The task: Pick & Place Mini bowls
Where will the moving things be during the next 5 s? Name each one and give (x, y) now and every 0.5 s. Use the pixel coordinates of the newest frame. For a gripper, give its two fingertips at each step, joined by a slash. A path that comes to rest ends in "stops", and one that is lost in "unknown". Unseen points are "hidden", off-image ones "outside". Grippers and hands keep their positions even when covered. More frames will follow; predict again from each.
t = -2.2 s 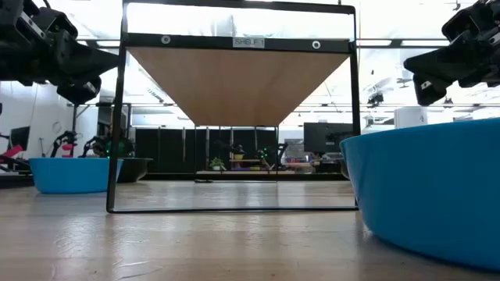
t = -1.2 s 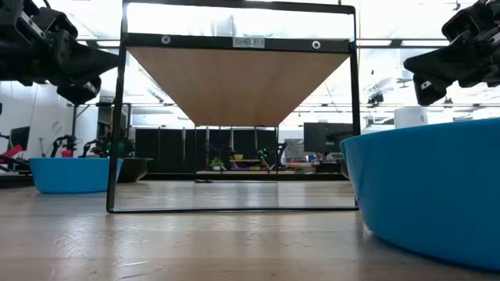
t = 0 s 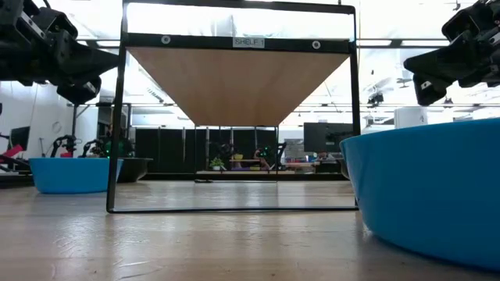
robot's left gripper: (116, 63)/(116, 63) (116, 63)/(116, 63) (116, 63)/(116, 63) (116, 63)/(116, 63) (116, 63)/(116, 63) (116, 63)/(116, 63) (116, 63)/(116, 63) (116, 63)/(116, 63) (119, 40)/(119, 40) (120, 37)/(120, 37) (119, 31)/(119, 31)
robot's right gripper: (406, 64)/(406, 64) (406, 64)/(406, 64) (406, 64)/(406, 64) (406, 64)/(406, 64) (406, 64)/(406, 64) (406, 64)/(406, 64) (406, 64)/(406, 64) (404, 58)/(404, 58) (402, 21)/(402, 21) (397, 22)/(397, 22) (379, 49)/(379, 56)

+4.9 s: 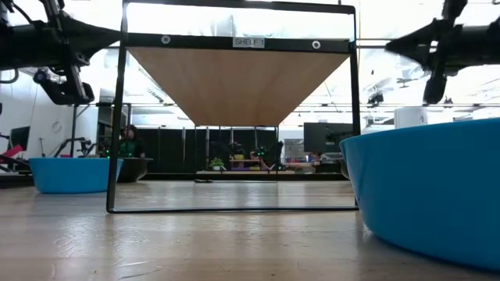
dark metal mini bowl: (368, 170) (368, 170) (368, 170) (368, 170) (368, 170) (368, 170) (367, 167) (359, 130) (338, 96) (316, 62) hidden
robot's left gripper: (120, 33)/(120, 33) (119, 27)/(119, 27) (118, 22)/(118, 22) (118, 20)/(118, 20) stops
robot's right gripper: (384, 48)/(384, 50) (382, 81)/(390, 92) (385, 107)/(395, 114) (382, 131)/(391, 136) (378, 153)/(388, 157) (382, 171)/(388, 172) (382, 166)/(382, 166) (377, 136)/(378, 136) (330, 76)/(331, 76) (281, 78)/(281, 78) (255, 91)/(255, 91)

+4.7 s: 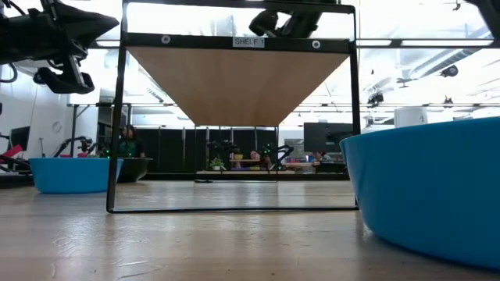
robot's left gripper: (116, 17)/(116, 17) (116, 17)/(116, 17) (116, 17)/(116, 17) (116, 17)/(116, 17) (115, 16)/(115, 16) (119, 30)/(119, 30) (125, 55)/(126, 50) (109, 89)/(119, 81) (114, 111)/(125, 108) (93, 129)/(104, 129) (93, 145)/(106, 145)
robot's right gripper: (269, 81)/(269, 81) (248, 94)/(249, 94) (250, 98)/(251, 98) (246, 93)/(253, 97) (247, 80)/(256, 87) (265, 84)/(274, 89) (280, 51)/(287, 57) (287, 27)/(292, 33) stops

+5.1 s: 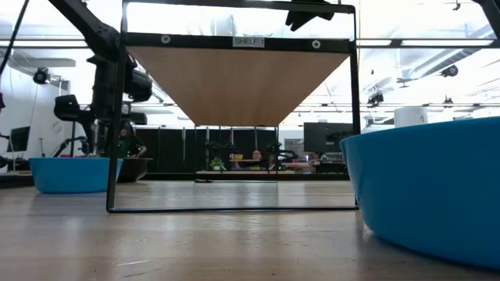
dark metal mini bowl: (127, 170) (127, 170) (133, 170) (143, 167) (148, 153) (156, 118) (171, 70) (198, 30) (213, 21) hidden hidden
robot's left gripper: (89, 148)/(102, 149) (94, 157)/(106, 157) (102, 165)/(111, 165) (116, 157)/(116, 157) (124, 150)/(125, 150) (141, 117)/(141, 117) (149, 73)/(149, 73) (181, 30)/(181, 30) (213, 38)/(213, 38) (218, 66)/(218, 66) (214, 80)/(215, 80)
robot's right gripper: (287, 25)/(291, 30) (288, 26)/(290, 29) (289, 27)/(291, 30) (289, 28)/(291, 30) (289, 28)/(291, 30) (289, 28)/(291, 30) (289, 28)/(291, 30) (285, 12)/(287, 15) outside outside outside

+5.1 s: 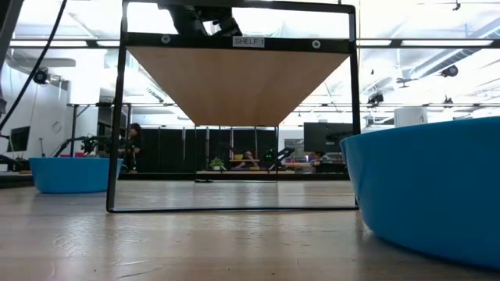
robot's left gripper: (214, 80)/(215, 80) (215, 82)/(216, 82) (215, 81)/(220, 78) (214, 74)/(222, 68) (206, 66)/(215, 60) (173, 25)/(181, 17) outside outside outside outside outside
robot's right gripper: outside outside outside outside outside outside outside/(317, 1) outside outside stops

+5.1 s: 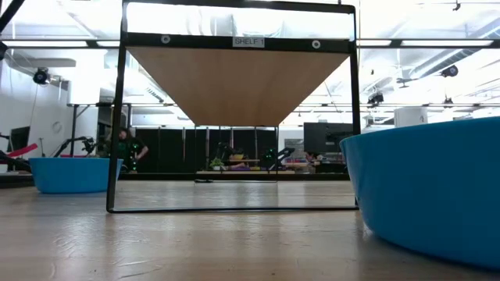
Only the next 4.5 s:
dark metal mini bowl: hidden hidden hidden hidden hidden hidden (215, 21) (241, 37) hidden hidden
robot's left gripper: outside outside outside outside outside outside (199, 17)/(199, 17) (224, 61)/(224, 61) (215, 71)/(216, 71) (215, 74)/(217, 73)

